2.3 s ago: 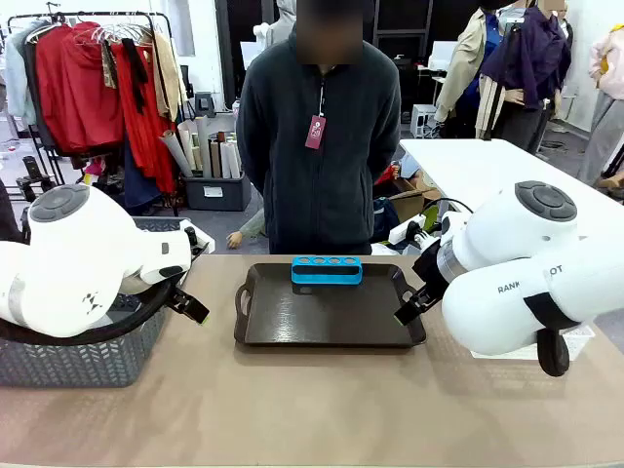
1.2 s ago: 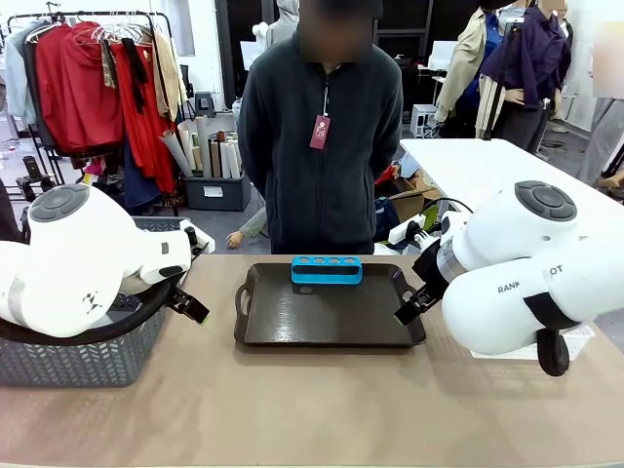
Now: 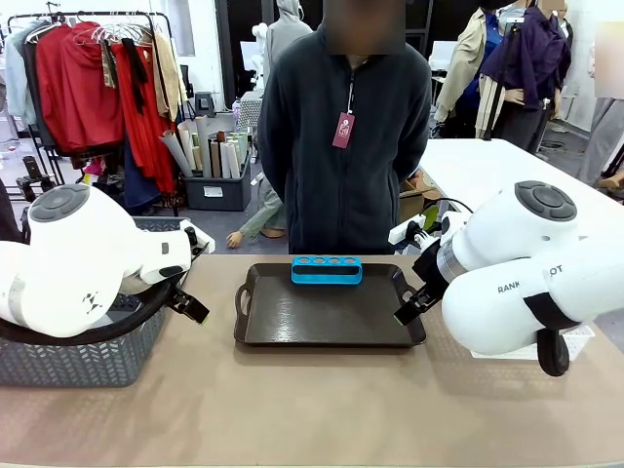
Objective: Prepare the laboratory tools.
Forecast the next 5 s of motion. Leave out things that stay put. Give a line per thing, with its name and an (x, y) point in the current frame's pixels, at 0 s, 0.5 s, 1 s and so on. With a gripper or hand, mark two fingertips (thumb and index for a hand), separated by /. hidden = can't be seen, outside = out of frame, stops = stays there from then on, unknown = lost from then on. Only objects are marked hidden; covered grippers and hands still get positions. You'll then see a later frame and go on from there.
robot's left gripper: (201, 321)/(171, 301) (199, 328)/(169, 307) (209, 329)/(179, 308) (214, 330)/(185, 309) (213, 331)/(185, 309) (217, 330)/(189, 309) (227, 299)/(204, 281) (214, 248)/(198, 229) (204, 220)/(186, 200) (205, 220)/(187, 201) (205, 199)/(188, 179)
robot's right gripper: (419, 289)/(389, 311) (412, 294)/(382, 316) (408, 296)/(380, 317) (414, 292)/(386, 313) (413, 293)/(386, 314) (412, 292)/(384, 313) (400, 270)/(374, 285) (411, 221)/(389, 237) (424, 187)/(401, 205) (424, 188)/(401, 206) (424, 171)/(401, 187)

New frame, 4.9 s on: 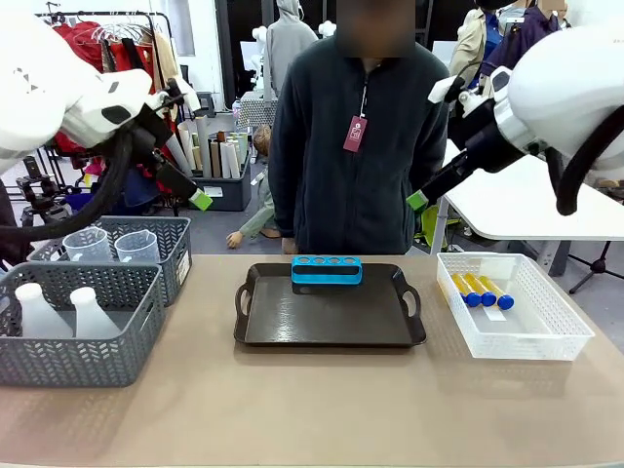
blue-capped test tube with yellow liquid: (496, 292) (496, 292) (496, 292) (496, 292) (496, 292) (498, 293) (504, 293) (435, 212) (357, 127) (344, 67) (338, 23)
hand on the right: outside outside outside (406, 267)/(411, 278) (451, 267)/(464, 272) (490, 272)/(509, 273) (508, 296)/(526, 304) (438, 210)/(448, 205) (364, 122)/(363, 106) (351, 57)/(351, 39) (346, 9)/(349, 0)
hand on the left: (297, 261)/(293, 271) (293, 263)/(287, 273) (288, 265)/(282, 276) (283, 267)/(277, 278) (283, 267)/(277, 277) (284, 266)/(278, 277) (284, 265)/(278, 276) (284, 268)/(278, 278) (282, 269)/(276, 280) (279, 270)/(273, 281) (277, 271)/(272, 282)
robot's left gripper: (206, 205)/(189, 185) (202, 190)/(184, 170) (202, 184)/(184, 165) (203, 183)/(185, 164) (203, 183)/(185, 164) (199, 185)/(179, 167) (168, 194)/(136, 182) (159, 208)/(123, 198) (160, 209)/(124, 200) (145, 221)/(105, 219) (147, 237)/(108, 237)
robot's right gripper: (423, 178)/(400, 194) (431, 150)/(412, 162) (430, 159)/(411, 171) stops

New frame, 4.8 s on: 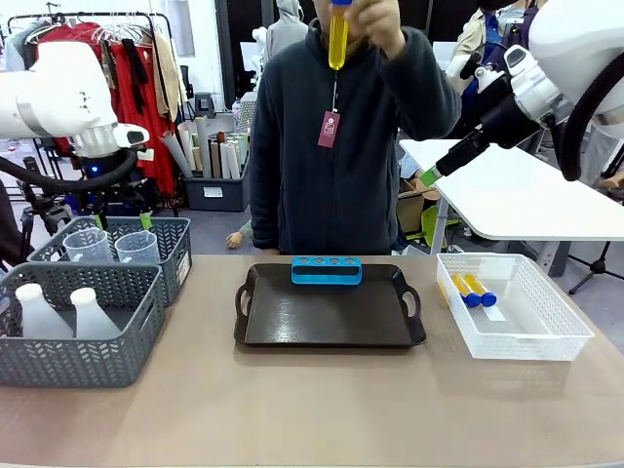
blue-capped test tube with yellow liquid: (338, 32) (337, 10) (345, 67) (352, 124) (354, 209) (350, 256) stops
blue-capped test tube with yellow liquid: (480, 290) (480, 290) (480, 290) (480, 290) (480, 290) (480, 290) (480, 290) (480, 290) (481, 290) (483, 266) (399, 185)
clear plastic measuring cup: (138, 256) (138, 256) (138, 256) (138, 256) (140, 256) (142, 254) (142, 248) (135, 211) (148, 176) (162, 137) (169, 126)
hand on the right: (346, 16)/(349, 0) (346, 0)/(349, 0) (353, 55)/(355, 48) (360, 110)/(361, 96) (362, 200)/(361, 188) (356, 244)/(351, 237) (372, 230)/(354, 226) (409, 214)/(420, 223) (469, 279)/(485, 287) (481, 264)/(499, 268) (402, 179)/(402, 170)
hand on the left: (278, 271)/(272, 282) (277, 272)/(271, 283) (278, 271)/(272, 282) (280, 270)/(274, 281) (284, 268)/(278, 279) (292, 266)/(286, 277) (299, 264)/(293, 275) (300, 264)/(294, 275) (297, 263)/(291, 274) (289, 262)/(283, 273) (283, 265)/(277, 275)
robot's left gripper: (146, 227)/(107, 227) (146, 248)/(108, 249) (149, 261)/(111, 261) (151, 262)/(116, 261) (148, 264)/(123, 263) (139, 266)/(132, 266) (136, 260)/(131, 260) (125, 223)/(119, 223) (135, 186)/(129, 184) (144, 145)/(138, 143) (149, 130)/(143, 128)

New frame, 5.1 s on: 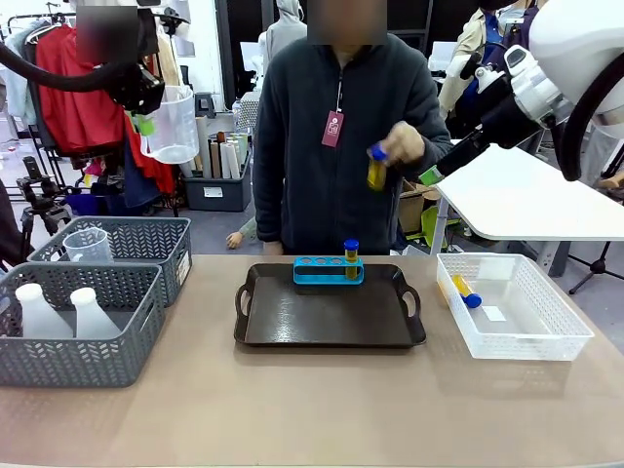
blue-capped test tube with yellow liquid: (377, 167) (347, 86) (336, 38) (338, 11) (340, 69) (342, 147) (339, 205) (336, 252) (336, 259) stops
clear plastic measuring cup: (171, 125) (185, 123) (216, 140) (257, 169) (283, 195) (304, 221) (307, 221) (309, 221) (312, 224) (321, 233) (344, 262)
hand on the right: (382, 160)/(378, 147) (352, 70)/(348, 52) (342, 23)/(339, 10) (345, 4)/(344, 2) (346, 60)/(343, 55) (345, 136)/(341, 125) (339, 186)/(340, 187) (338, 227)/(339, 233) (370, 233)/(358, 229) (417, 261)/(424, 270) (407, 231)/(414, 238)
hand on the left: (282, 265)/(276, 276) (280, 268)/(275, 279) (279, 269)/(273, 280) (278, 270)/(272, 281) (278, 269)/(272, 280) (279, 268)/(273, 279) (280, 266)/(274, 277) (282, 264)/(276, 275) (290, 264)/(284, 274) (296, 266)/(291, 276) (296, 267)/(291, 278)
robot's left gripper: (148, 132)/(143, 130) (152, 132)/(147, 130) (198, 144)/(194, 142) (236, 173)/(233, 170) (260, 201)/(258, 197) (282, 227)/(280, 224) (288, 235)/(286, 232) (285, 225)/(283, 222) (286, 228)/(284, 225) (297, 236)/(295, 234) (319, 265)/(318, 262)

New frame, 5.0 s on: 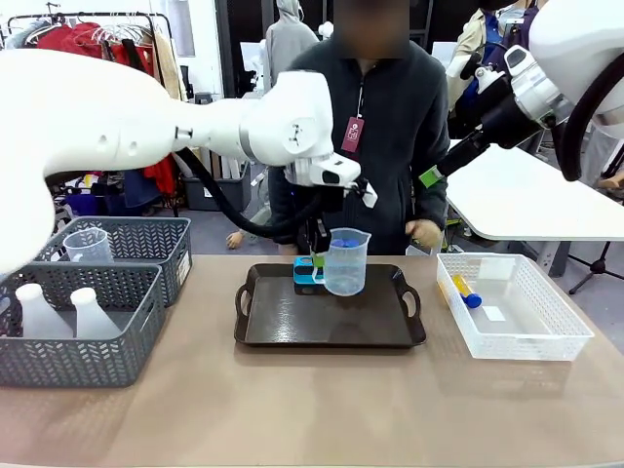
blue-capped test tube with yellow liquid: (466, 291) (466, 291) (468, 291) (476, 248) (409, 148) (359, 75) (346, 39) (343, 24) (339, 8) (338, 14) (324, 122)
clear plastic measuring cup: (344, 262) (351, 288) (354, 292) stops
hand on the right: (407, 231)/(414, 238) (469, 278)/(492, 285) (468, 293)/(486, 302) (470, 248)/(487, 250) (409, 141)/(414, 129) (361, 66)/(360, 46) (354, 29)/(351, 12) (351, 15)/(350, 6) (348, 0)/(348, 0) (346, 0)/(345, 0) (322, 105)/(317, 93)
hand on the left: (296, 267)/(291, 278) (292, 264)/(286, 275) (292, 264)/(286, 275) (292, 265)/(286, 276) (291, 266)/(285, 276) (289, 267)/(284, 278) (286, 268)/(281, 279) stops
robot's left gripper: (319, 265)/(318, 262) (327, 291)/(326, 287) (330, 295)/(329, 291) (330, 297)/(329, 292) (331, 300)/(329, 283) (331, 287)/(328, 264) (318, 258)/(312, 235) (300, 213)/(282, 191) (260, 164)/(227, 147) (221, 148)/(180, 135) (222, 147)/(182, 134)

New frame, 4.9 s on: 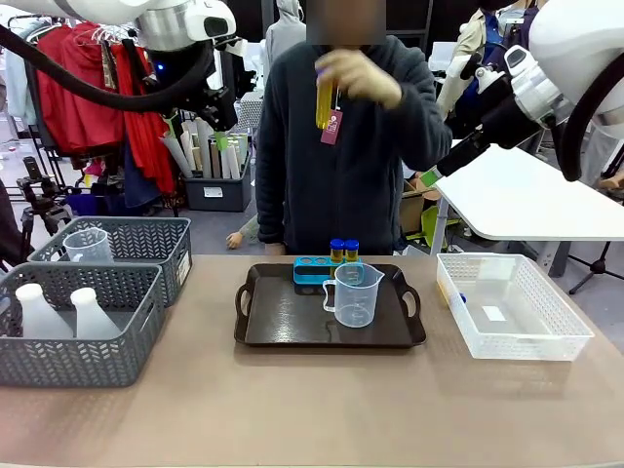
blue-capped test tube with yellow liquid: (324, 97) (323, 218) (321, 259) stops
blue-capped test tube with yellow liquid: (452, 292) (452, 292) (452, 292) (452, 292) (452, 292) (455, 288) (466, 269) (477, 251) (404, 191) (355, 95) (348, 61)
white conical flask: (96, 324) (96, 324) (96, 324) (96, 324) (96, 324) (96, 324) (96, 324) (96, 324) (98, 322) (97, 312) (89, 284)
hand on the right: (321, 79)/(317, 65) (325, 210)/(320, 202) (326, 248)/(320, 245) (373, 257)/(374, 258) (420, 266)/(428, 270) (459, 272)/(473, 278) (465, 260)/(483, 264) (471, 249)/(492, 251) (399, 181)/(416, 184) (353, 89)/(360, 71) (343, 52)/(355, 30)
hand on the left: (284, 267)/(278, 278) (287, 265)/(281, 276) (292, 261)/(286, 272) (294, 263)/(288, 274) (296, 265)/(290, 276) (297, 266)/(291, 277) (293, 266)/(287, 277) (289, 266)/(283, 277) (279, 264)/(273, 275) (269, 265)/(263, 276) (269, 267)/(263, 278)
robot's left gripper: (222, 147)/(182, 135) (208, 148)/(163, 139) (156, 178)/(106, 177) (144, 233)/(95, 233) (118, 272)/(67, 276) (111, 286)/(61, 291) (110, 294)/(62, 297) (106, 299)/(75, 301) (101, 298)/(81, 299) (99, 286)/(79, 287) (86, 216)/(64, 217)

